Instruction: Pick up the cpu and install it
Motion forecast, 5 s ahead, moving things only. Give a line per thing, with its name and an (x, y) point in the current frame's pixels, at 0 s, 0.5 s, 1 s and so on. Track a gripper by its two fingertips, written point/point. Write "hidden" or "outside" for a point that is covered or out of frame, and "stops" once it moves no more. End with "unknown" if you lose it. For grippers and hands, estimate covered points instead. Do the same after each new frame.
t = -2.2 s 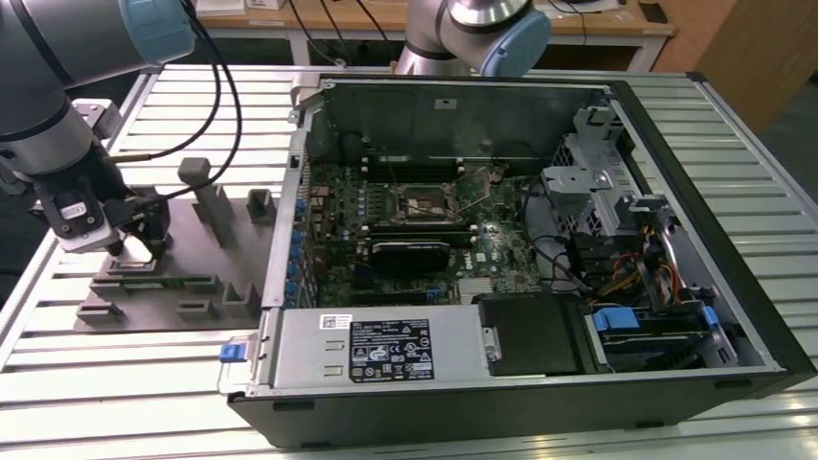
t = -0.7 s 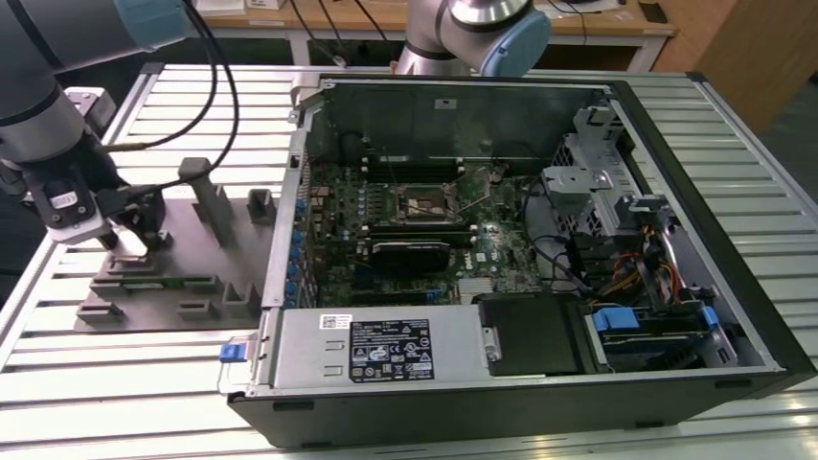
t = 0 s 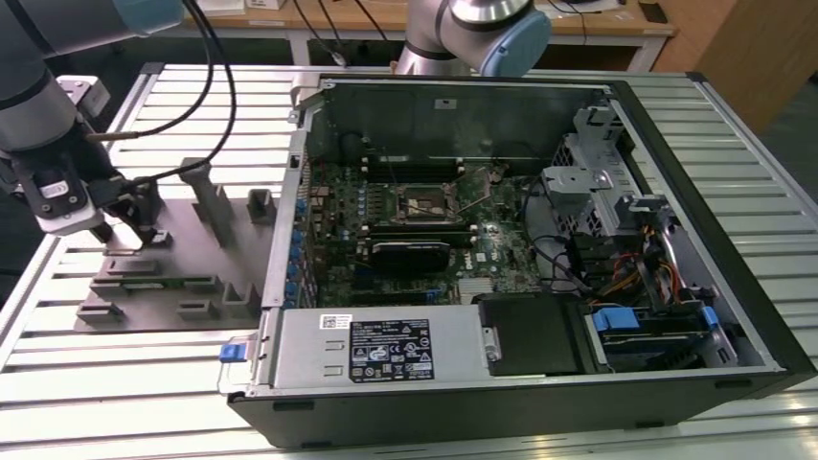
silver square CPU: (124, 238) (119, 232) (115, 227) (111, 222) (106, 217) (102, 212) (98, 207) (93, 201) (88, 195) (84, 190) (79, 184)
gripper: (150, 238)/(114, 238) (146, 233)/(110, 233) (143, 229)/(106, 228) (139, 223)/(102, 223) (136, 218)/(97, 217) (132, 213)/(93, 212) (128, 208)/(88, 207) (124, 202)/(84, 201) (120, 196)/(79, 195) (115, 190)/(74, 189) (111, 184)/(69, 183)

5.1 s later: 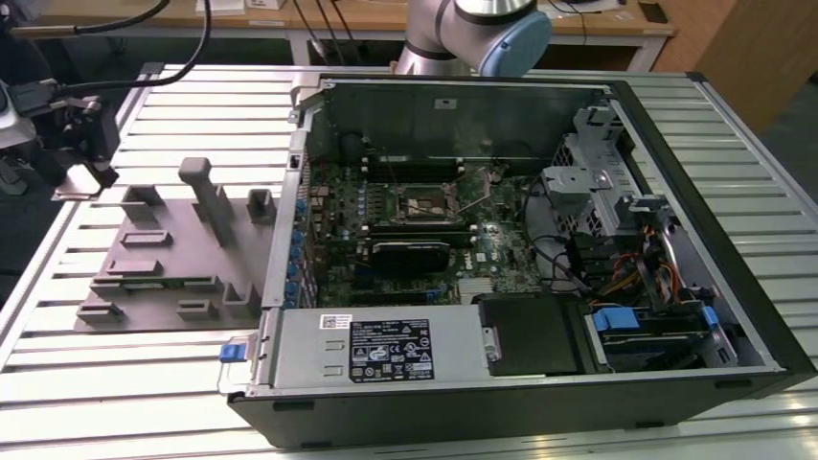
silver square CPU: (78, 183) (72, 176) (67, 170) (61, 164) (56, 157) (50, 150) (45, 143) (39, 136) stops
gripper: (110, 182)/(68, 182) (106, 176)/(63, 175) (102, 170)/(58, 169) (97, 163)/(52, 162) (92, 156)/(47, 155) (87, 149)/(41, 148) (82, 142)/(35, 141) (78, 135)/(30, 135) stops

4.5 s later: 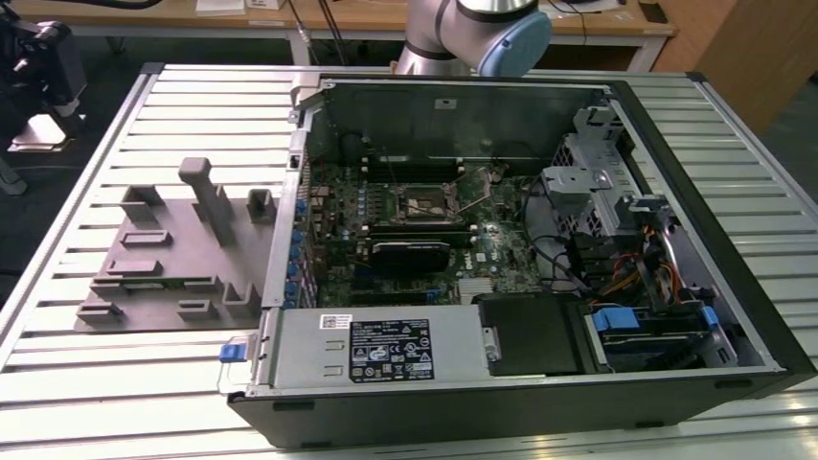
silver square CPU: (38, 133) (44, 133) (50, 133) (57, 133) (65, 133) (74, 133) (83, 133) (92, 133) (101, 132) (110, 132) (118, 132)
gripper: (77, 132)/(29, 131) (82, 132)/(34, 132) (87, 132)/(39, 132) (94, 132)/(46, 132) (102, 132)/(54, 132) (110, 132)/(63, 131) (119, 132)/(71, 131) (127, 132)/(80, 131) (135, 132)/(88, 131) (143, 132)/(96, 131) (150, 132)/(103, 131)

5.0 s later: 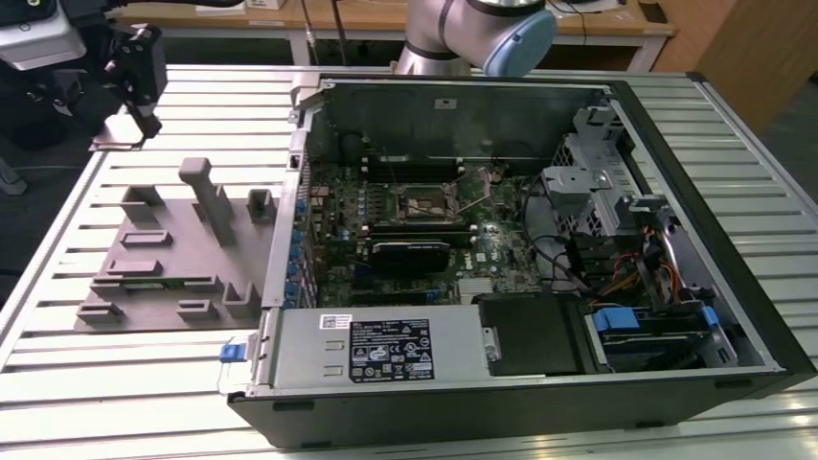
silver square CPU: (118, 132) (126, 131) (135, 130) (143, 130) (153, 130) (162, 130) (172, 130) (182, 130) (192, 130) (203, 130) (215, 130)
gripper: (150, 132)/(103, 131) (157, 132)/(110, 131) (166, 132)/(119, 131) (174, 132)/(128, 131) (183, 132)/(137, 131) (193, 132)/(146, 131) (202, 132)/(156, 131) (211, 132)/(165, 131) (220, 132)/(173, 131) (230, 132)/(184, 131) (242, 132)/(196, 131)

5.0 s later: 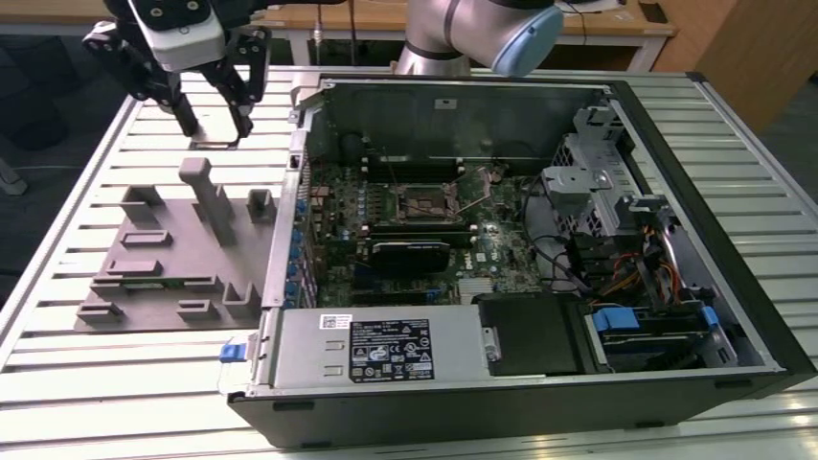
silver square CPU: (215, 130) (225, 130) (235, 130) (244, 130) (254, 130) (264, 130) (274, 130) (285, 129) (294, 129) (302, 129) (309, 129)
gripper: (242, 132)/(196, 131) (252, 132)/(206, 131) (262, 132)/(216, 131) (272, 132)/(227, 131) (282, 132)/(237, 131) (292, 132)/(247, 131) (302, 132)/(257, 131) (311, 132)/(266, 131) (321, 132)/(275, 131) (329, 132)/(284, 131) (338, 132)/(293, 131)

